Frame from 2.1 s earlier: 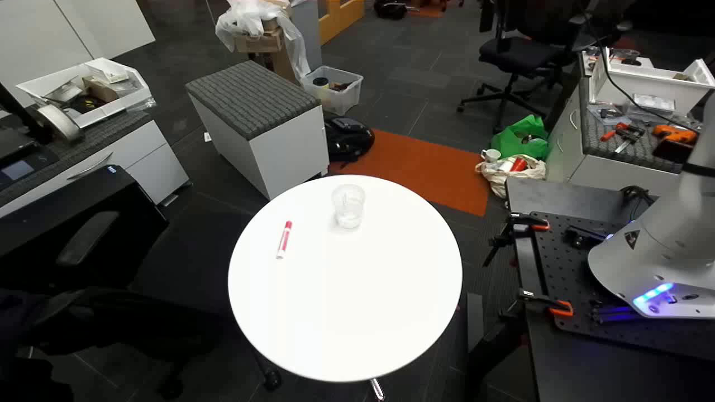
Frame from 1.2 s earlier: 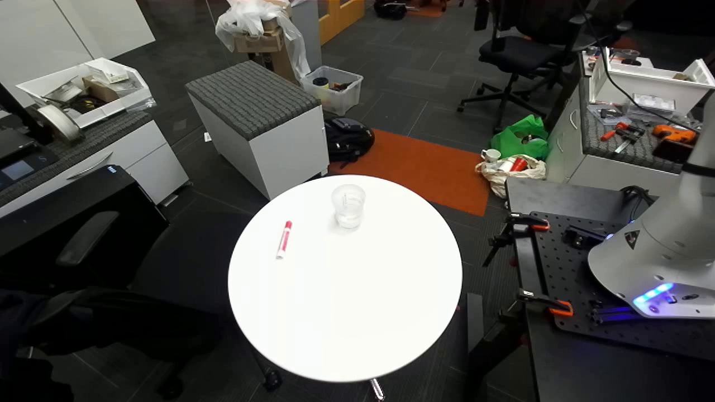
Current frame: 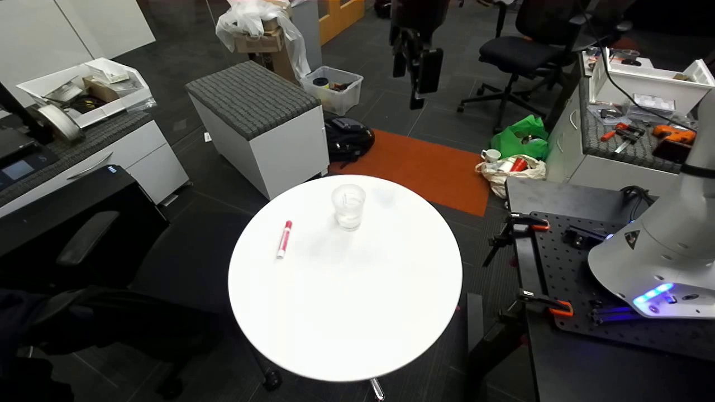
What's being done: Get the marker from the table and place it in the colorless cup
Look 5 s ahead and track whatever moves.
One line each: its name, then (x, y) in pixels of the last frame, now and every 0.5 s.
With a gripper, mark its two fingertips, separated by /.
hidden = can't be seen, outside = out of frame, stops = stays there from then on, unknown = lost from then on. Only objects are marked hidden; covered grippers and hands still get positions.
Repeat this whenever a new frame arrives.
gripper: (397, 76)/(414, 106) (362, 99)/(379, 130) (328, 116)/(352, 146) (311, 138)/(335, 165) (306, 153)/(327, 178) (303, 154)/(323, 179) (303, 151)/(322, 176) (288, 150)/(312, 175) (264, 169)/(295, 191) (265, 185)/(297, 201) (269, 192)/(299, 206)

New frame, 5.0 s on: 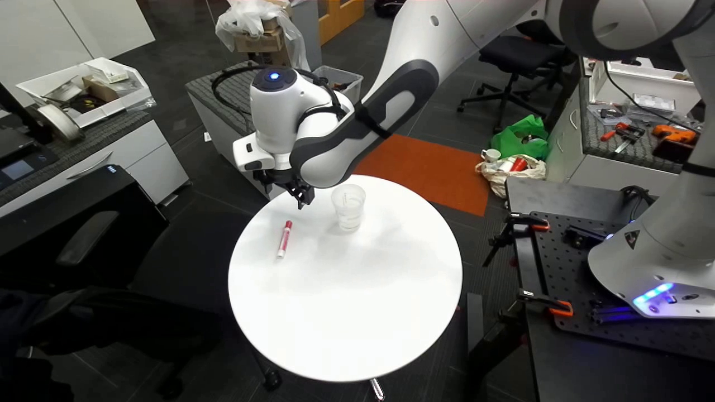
gripper: (269, 192)/(299, 206) (270, 203)/(301, 214) (272, 209)/(301, 218) (272, 215)/(301, 224) (274, 220)/(302, 229) (274, 224)/(302, 233) (273, 228)/(301, 237) (274, 231)/(301, 239) (276, 234)/(302, 242) (281, 236)/(297, 241) (285, 237)/(291, 239)

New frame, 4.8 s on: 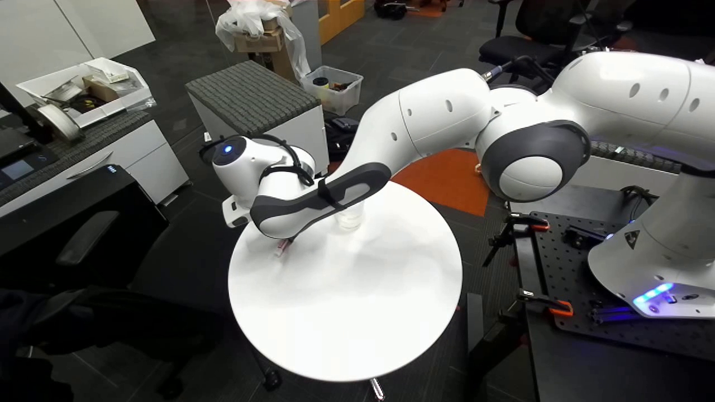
red and white marker: (286, 239) (282, 235) (267, 219) (260, 194) hidden hidden hidden hidden hidden hidden hidden
gripper: (285, 237)/(292, 239) (281, 233)/(286, 235) (267, 217)/(273, 220) (259, 191)/(264, 194) (261, 167)/(267, 171) (264, 150)/(270, 154) (275, 169)/(280, 174) (305, 170)/(309, 177) (346, 165)/(350, 172) (367, 161)/(371, 167) (370, 156)/(375, 162)

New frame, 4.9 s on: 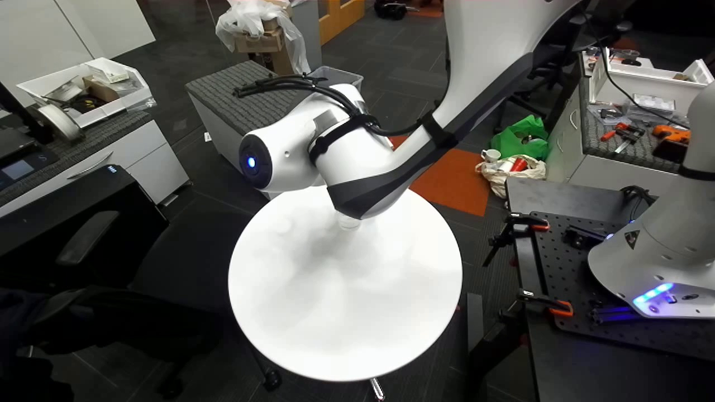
red and white marker: hidden hidden (375, 163) (367, 167) (361, 170) (357, 171) (356, 176) hidden hidden hidden hidden
gripper: (370, 155)/(375, 161) (371, 163)/(375, 168) (368, 164)/(373, 169) (363, 165)/(368, 170) (358, 168)/(364, 172) (354, 170)/(359, 172) (354, 172)/(360, 174) (346, 173)/(364, 179) (339, 167)/(365, 177) (334, 152)/(360, 169) (325, 146)/(345, 173)

